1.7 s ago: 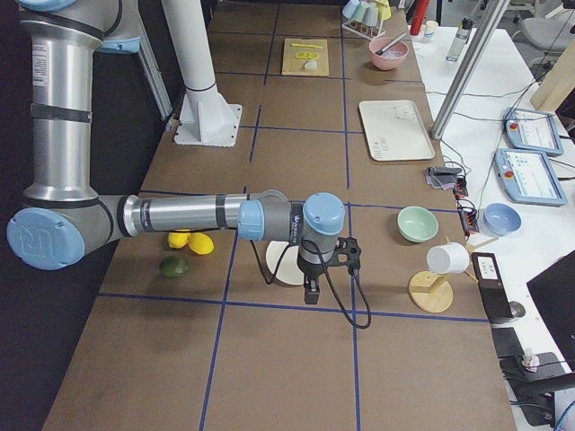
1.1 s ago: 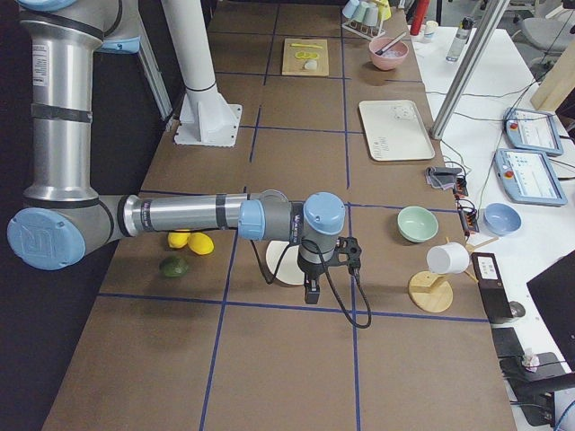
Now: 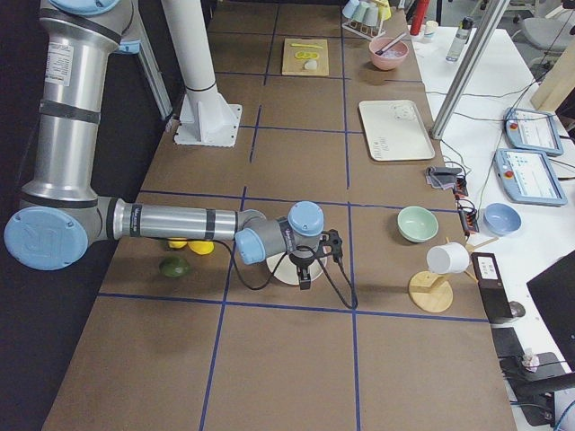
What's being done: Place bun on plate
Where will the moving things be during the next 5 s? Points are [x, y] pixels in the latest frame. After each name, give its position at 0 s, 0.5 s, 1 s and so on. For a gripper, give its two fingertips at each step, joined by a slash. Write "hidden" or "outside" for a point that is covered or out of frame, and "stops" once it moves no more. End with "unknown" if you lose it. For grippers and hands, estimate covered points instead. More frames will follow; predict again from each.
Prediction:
round cream plate: [295, 259] [295, 259] [297, 246] [302, 226] [306, 206] [310, 176] [312, 138] [312, 123] stops
robot's right gripper: [299, 257]/[303, 284] [294, 269]/[297, 296] [293, 275]/[295, 292] [295, 280]/[295, 282] [304, 247]/[304, 248] [316, 181]/[316, 182] [314, 142]/[314, 143] [308, 136]/[308, 137] [312, 136]/[309, 144] [325, 141]/[324, 157] [337, 173]/[343, 192]

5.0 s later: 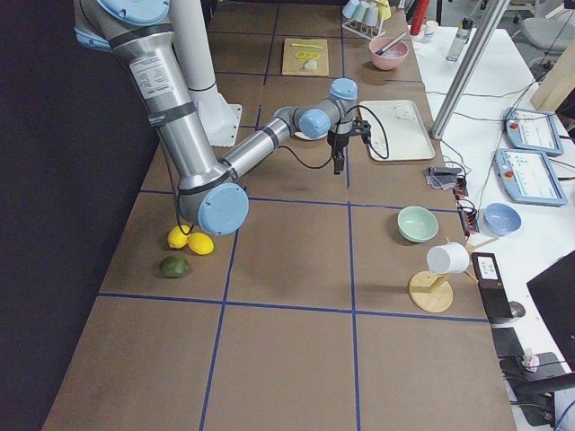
small white bun: [311, 65] [311, 65] [311, 65] [311, 65] [311, 65] [311, 65] [311, 65] [311, 65] [312, 69] [312, 78] [309, 95]
robot's left gripper: outside outside outside/[333, 2] [332, 23]/[329, 30] [323, 47]/[321, 55] [314, 60]/[312, 69] [312, 61]/[309, 70] [311, 66]/[310, 69] [312, 65]/[312, 67] [308, 85]/[309, 87] [307, 116]/[308, 120]
robot's right gripper: [337, 174]/[343, 193] [329, 233]/[341, 257] [300, 273]/[307, 303] [298, 276]/[302, 307] stops

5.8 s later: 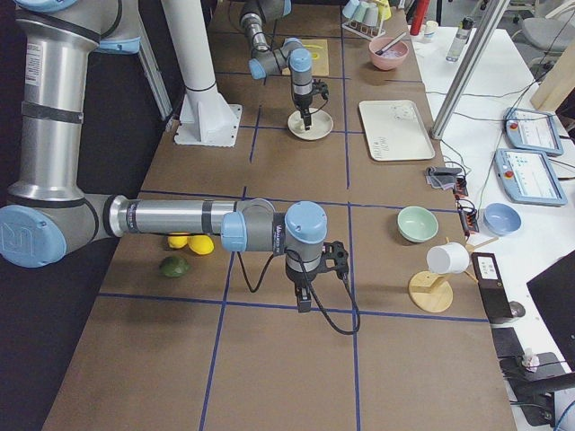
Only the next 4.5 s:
robot's left gripper: [303, 119]/[307, 130] [305, 99]/[306, 111] [314, 54]/[309, 64] [326, 9]/[321, 19] outside/[317, 1] outside stops

